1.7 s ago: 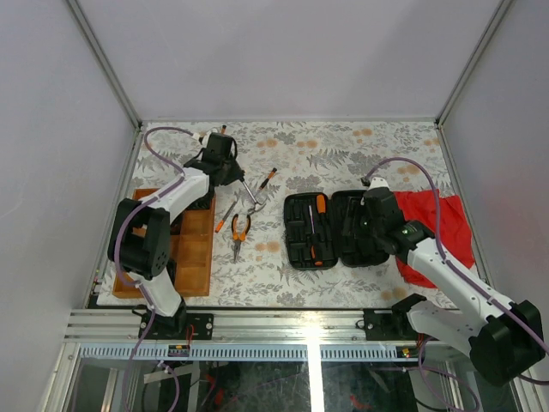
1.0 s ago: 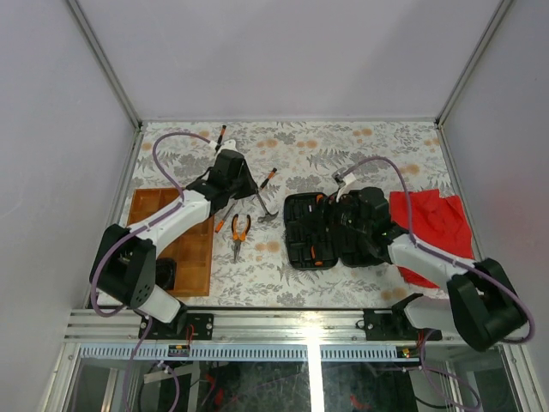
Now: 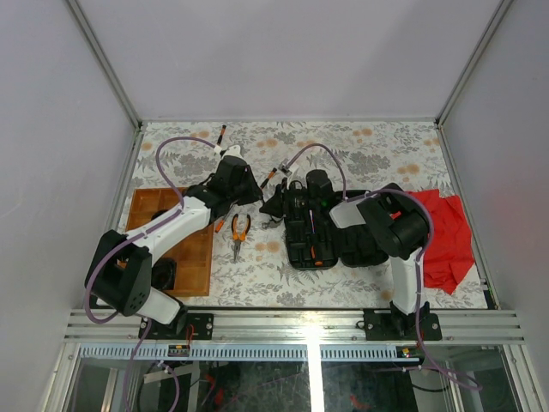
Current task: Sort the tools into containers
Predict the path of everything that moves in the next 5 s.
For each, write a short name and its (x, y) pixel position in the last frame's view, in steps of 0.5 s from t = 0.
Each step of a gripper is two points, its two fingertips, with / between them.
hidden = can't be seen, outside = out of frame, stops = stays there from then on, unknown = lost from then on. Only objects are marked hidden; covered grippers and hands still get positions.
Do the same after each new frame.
claw hammer with black handle: (259, 197) (264, 188) (288, 183) (305, 195) (321, 209) (318, 218) (310, 226) (309, 227) (308, 227) stops
robot's left gripper: (257, 193)/(260, 192) (259, 183)/(264, 182) (264, 180)/(278, 179) (250, 190)/(268, 190) (247, 191)/(267, 192) (246, 192)/(266, 194) (256, 197)/(277, 199) (276, 205)/(299, 206) (293, 205)/(313, 203) (304, 205)/(312, 204) (306, 205)/(310, 205)
robot's right gripper: (260, 209)/(262, 206) (261, 200)/(262, 200) (284, 193)/(285, 193) (315, 201)/(316, 201) (322, 220)/(323, 219) (315, 224)/(316, 223) (309, 238)/(310, 238) (305, 241)/(307, 241) (302, 240)/(303, 240) stops

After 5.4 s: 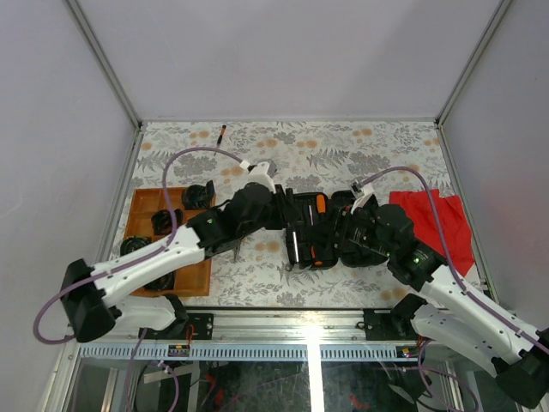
claw hammer with black handle: (293, 229) (290, 227) (295, 226) (302, 220) (302, 220) (300, 220) (298, 223) (298, 223) (318, 213) (343, 214) (354, 218)
robot's left gripper: (295, 212)/(299, 212) (295, 209)/(298, 209) (302, 209)/(304, 211) (290, 201)/(306, 204) (291, 201)/(311, 200) (301, 201)/(303, 201) (299, 206)/(300, 206) (300, 206)/(301, 206) (286, 207)/(302, 208) (273, 233)/(292, 232) (272, 224)/(290, 222)
robot's right gripper: (303, 230)/(315, 224) (298, 243)/(302, 230) (292, 243)/(292, 240) (295, 233)/(295, 233) (300, 229)/(300, 229) (299, 230)/(299, 230) (294, 239)/(302, 231) (294, 242)/(295, 241) (311, 231)/(312, 231) (350, 224)/(351, 223) (352, 232)/(353, 232)

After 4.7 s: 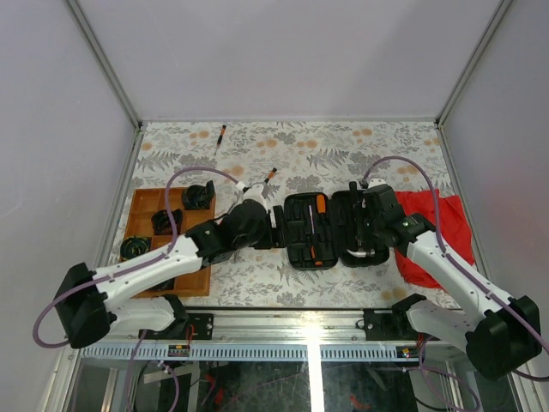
claw hammer with black handle: (357, 219) (352, 218) (352, 219) (351, 221) (347, 223) stops
open black tool case: (336, 229) (336, 229) (336, 229) (332, 229) (325, 227) stops
robot's left gripper: (274, 236)/(293, 236) (275, 221)/(291, 219) (283, 220)/(292, 219) (275, 217)/(280, 216) (268, 218)/(279, 217) (263, 219)/(278, 218) (265, 218)/(278, 217) (265, 215)/(278, 214) stops
robot's right gripper: (355, 232)/(357, 232) (349, 232)/(351, 232) (350, 232)/(351, 231) (349, 234)/(351, 234) (346, 237)/(348, 236) (346, 235)/(348, 235) (345, 238)/(347, 238) (340, 235)/(341, 235) (340, 237)/(341, 237) (338, 237)/(344, 236) (345, 229)/(350, 229)

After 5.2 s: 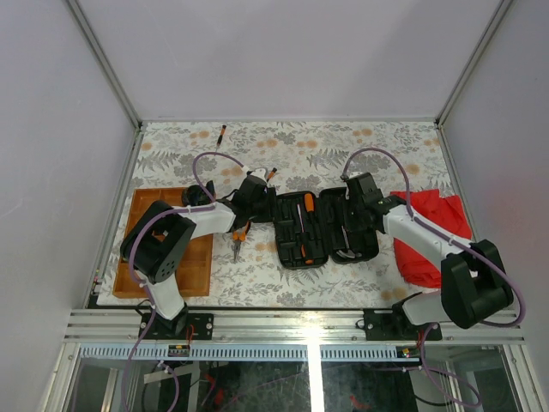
robot's left gripper: (267, 213)/(278, 213) (268, 213)/(278, 213) (268, 213)/(278, 212) (270, 212)/(278, 212) (268, 212)/(278, 212) (253, 205)/(269, 203) (243, 183)/(262, 180) (218, 157)/(236, 151) (206, 147)/(224, 142) (202, 143)/(219, 139) (207, 140)/(225, 138)
robot's right gripper: (345, 226)/(347, 225) (344, 229)/(345, 229) (342, 226)/(342, 226) (340, 229)/(340, 229) (337, 227)/(341, 226) (336, 221)/(346, 219) (339, 236)/(349, 234) (338, 242)/(349, 241) (335, 240)/(345, 238) (333, 238)/(343, 236) (332, 237)/(342, 235)

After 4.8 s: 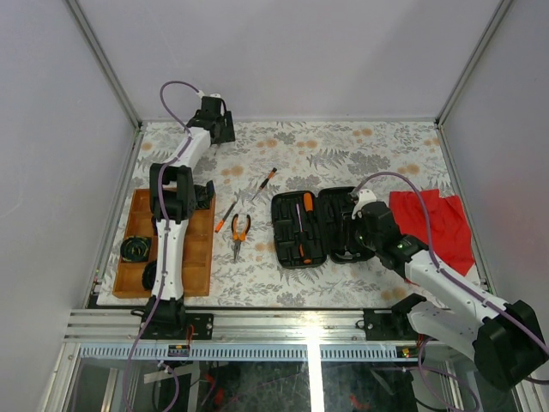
small orange and black screwdriver: (220, 137) (220, 137) (221, 137) (228, 147) (238, 166) (254, 195) (271, 222) (284, 239) (289, 240) (292, 240) (292, 234)
robot's left gripper: (205, 140)/(222, 137) (207, 146)/(226, 144) (211, 145)/(217, 144) (217, 149)/(217, 149) (243, 169)/(243, 169) (253, 201)/(253, 201) (270, 239)/(270, 239) (284, 252)/(284, 252) (289, 252)/(289, 252) stops
robot's right gripper: (332, 236)/(343, 234) (331, 237)/(342, 235) (331, 237)/(342, 235) (332, 237)/(343, 235) (332, 237)/(343, 234) (331, 235)/(341, 235) (315, 231)/(324, 233) (300, 231)/(309, 234) (292, 236)/(298, 238) (290, 237)/(293, 239) (291, 238)/(293, 239)

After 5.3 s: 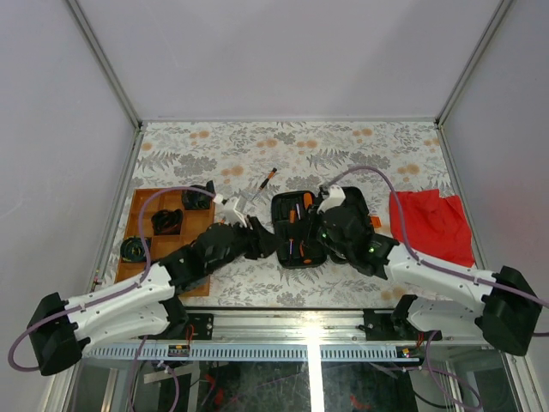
small orange and black screwdriver: (292, 230) (287, 223) (284, 219) stops
robot's left gripper: (274, 239)/(283, 239) (255, 231)/(263, 228) (264, 223)/(269, 222) (265, 223)/(271, 221) (270, 220)/(276, 218) (272, 219)/(277, 218) stops
robot's right gripper: (290, 227)/(292, 227) (287, 218)/(289, 218) (282, 209)/(285, 209) (282, 215)/(284, 215) (282, 217)/(285, 217) (284, 213)/(286, 213) (282, 210)/(287, 210) (284, 211)/(288, 210) (284, 213)/(286, 213) stops

